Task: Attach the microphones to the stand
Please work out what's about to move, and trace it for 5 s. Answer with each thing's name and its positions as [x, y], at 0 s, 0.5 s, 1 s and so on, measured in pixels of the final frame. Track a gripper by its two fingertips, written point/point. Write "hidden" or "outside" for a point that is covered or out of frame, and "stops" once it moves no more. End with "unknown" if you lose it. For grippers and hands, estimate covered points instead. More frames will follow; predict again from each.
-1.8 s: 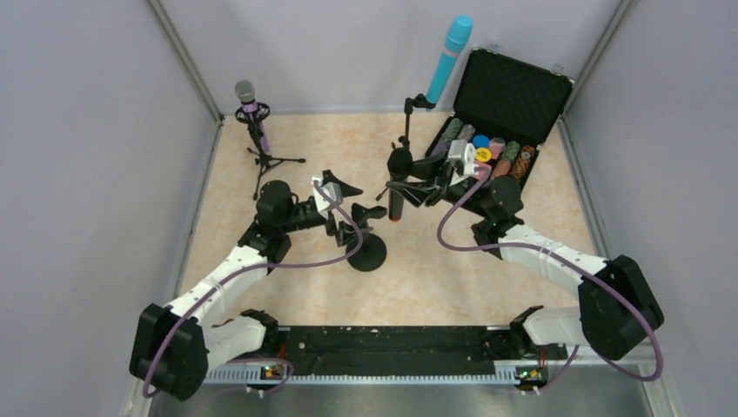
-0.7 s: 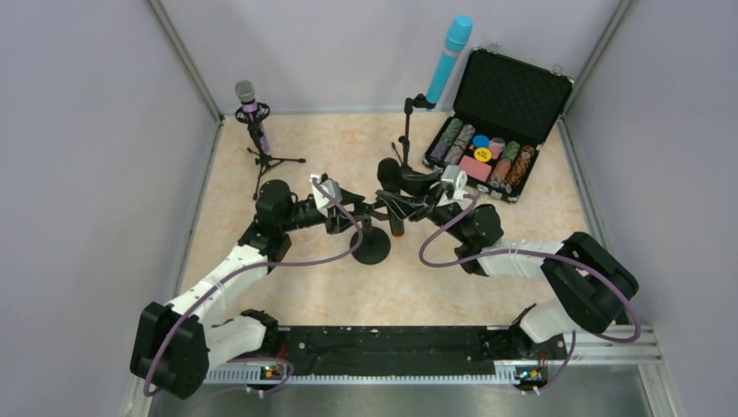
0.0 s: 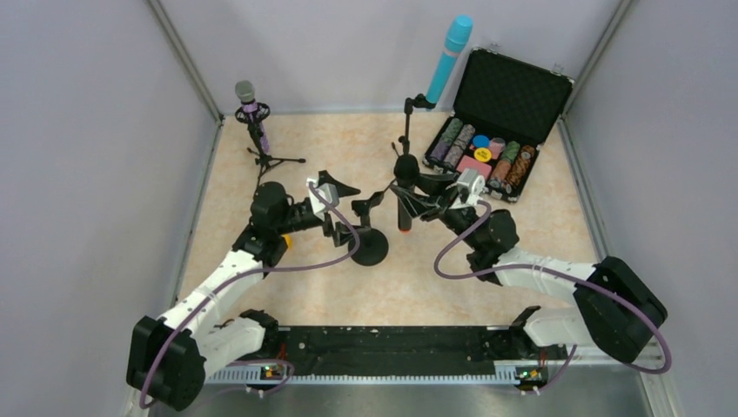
black microphone with orange end: [406, 190] [407, 190] [407, 179] [398, 163] [385, 167] [381, 174] [381, 177] [375, 186] [371, 189] stops
robot's left gripper: [360, 192]/[370, 225] [358, 185]/[372, 218] [356, 185]/[373, 215] [360, 188]/[378, 215] [364, 195]/[371, 204] [364, 194]/[371, 205] [366, 194]/[373, 205] [360, 189]/[378, 214] [354, 181]/[375, 210] [334, 203]/[358, 232] [338, 224]/[360, 246]
robot's right gripper: [392, 182]/[401, 171] [396, 184]/[405, 173] [396, 168]/[405, 158] [386, 150]/[395, 141] [374, 156]/[382, 145] [366, 167]/[373, 157] [368, 169]/[376, 159] [363, 180]/[373, 164] [368, 182]/[385, 157] [378, 201]/[395, 175] [381, 207]/[398, 184]

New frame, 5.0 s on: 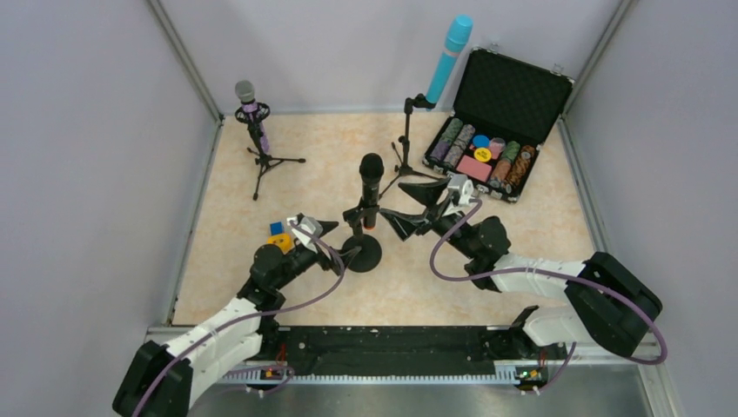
black microphone with orange end: [370, 189] [370, 189] [372, 187] [374, 187] [383, 181] [394, 174] [405, 168] [413, 162] [409, 157] [399, 142] [371, 114]
black round-base microphone stand: [361, 241] [361, 241] [361, 241] [361, 242] [371, 235] [384, 227] [391, 226] [396, 225] [394, 224] [380, 214] [358, 191]
robot's left gripper: [339, 223]/[360, 245] [351, 214]/[366, 233] [361, 218]/[365, 223] [362, 218]/[366, 224] [366, 215]/[370, 221] [380, 204]/[383, 212] [396, 202]/[399, 210] [397, 194]/[401, 202] [390, 192]/[394, 200] [384, 179]/[389, 187] [357, 152]/[363, 157]
robot's right gripper: [380, 208]/[398, 184] [380, 210]/[397, 187] [381, 212]/[398, 189] [385, 224]/[402, 200] [388, 240]/[403, 215] [381, 244]/[395, 217] [375, 244]/[389, 218] [379, 247]/[394, 224] [379, 243]/[395, 222] [382, 245]/[399, 222] [383, 242]/[402, 216]

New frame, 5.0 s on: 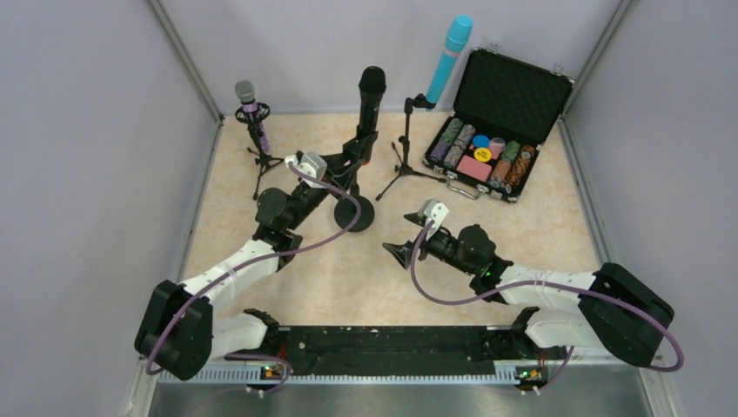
black microphone with orange end: [368, 112] [358, 81] [360, 71] [360, 79] [357, 84] [352, 84] stops
black round-base microphone stand: [356, 189] [353, 159] [355, 149] [355, 155] [352, 158] stops
robot's left gripper: [356, 151]/[363, 157] [348, 121]/[354, 126] [351, 110]/[357, 115] [350, 114]/[356, 118] [348, 121]/[354, 125] [333, 116]/[361, 134] [328, 121]/[356, 137] [334, 146]/[359, 161] [320, 188]/[346, 193] [294, 191]/[325, 192] [279, 194]/[311, 192]
robot's right gripper: [384, 242]/[403, 216] [393, 234]/[414, 210] [391, 238]/[410, 214] [390, 239]/[409, 215] [390, 241]/[408, 217] [388, 242]/[406, 217] [384, 238]/[401, 212] [382, 237]/[399, 212] [397, 225]/[420, 210] [445, 199]/[473, 195] [468, 198]/[500, 197]

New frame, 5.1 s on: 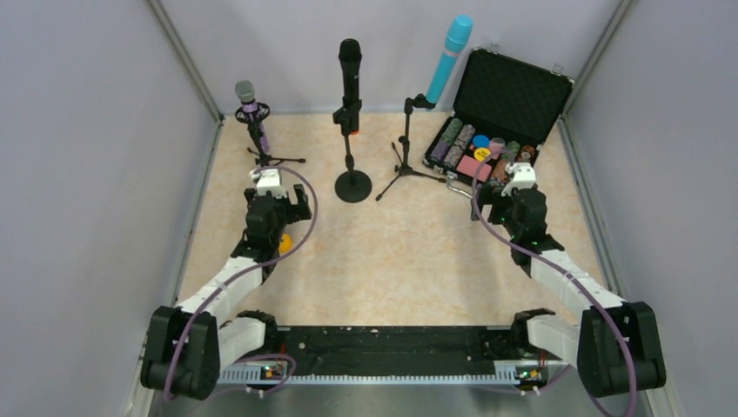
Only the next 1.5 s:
robot's left gripper: [274, 199]/[305, 196] [256, 203]/[289, 200] stops
robot's right gripper: [473, 199]/[506, 199] [483, 203]/[517, 203] [493, 206]/[527, 208] [494, 200]/[528, 202]

